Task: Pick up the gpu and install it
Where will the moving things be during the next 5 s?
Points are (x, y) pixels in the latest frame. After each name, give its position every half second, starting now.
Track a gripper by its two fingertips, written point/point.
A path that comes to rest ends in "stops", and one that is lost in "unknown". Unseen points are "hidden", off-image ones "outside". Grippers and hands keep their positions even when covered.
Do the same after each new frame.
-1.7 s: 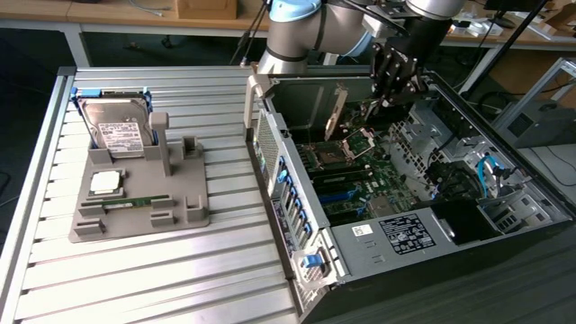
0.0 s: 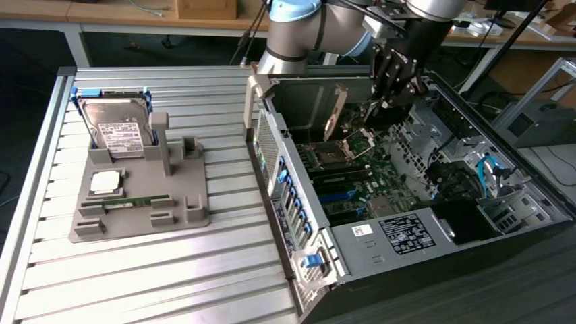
graphics card: (370, 112) (370, 115) (369, 118) (369, 121) (368, 123) (367, 125) (366, 127) (364, 129) (362, 131) stops
gripper: (373, 107)/(378, 113) (374, 109)/(378, 115) (374, 111)/(378, 118) (373, 113)/(378, 120) (372, 116)/(377, 122) (372, 117)/(376, 123) (371, 119)/(375, 126) (370, 122)/(374, 128) (368, 126)/(372, 132) stops

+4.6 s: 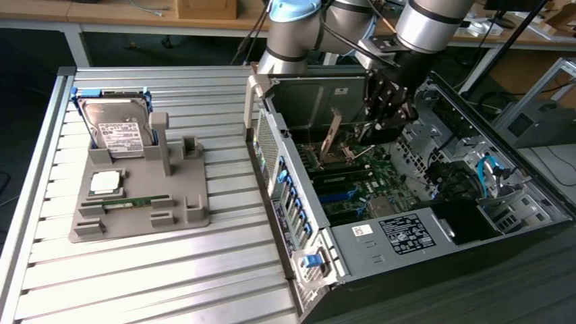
graphics card: (362, 134) (361, 135) (361, 136) (360, 136) (360, 138) (361, 139) (361, 141) (362, 143) stops
gripper: (367, 127)/(372, 134) (367, 128)/(371, 135) (366, 129)/(370, 136) (365, 130)/(370, 137) (366, 132)/(370, 139) (366, 134)/(371, 141) (367, 136)/(371, 142) (367, 137)/(372, 144) stops

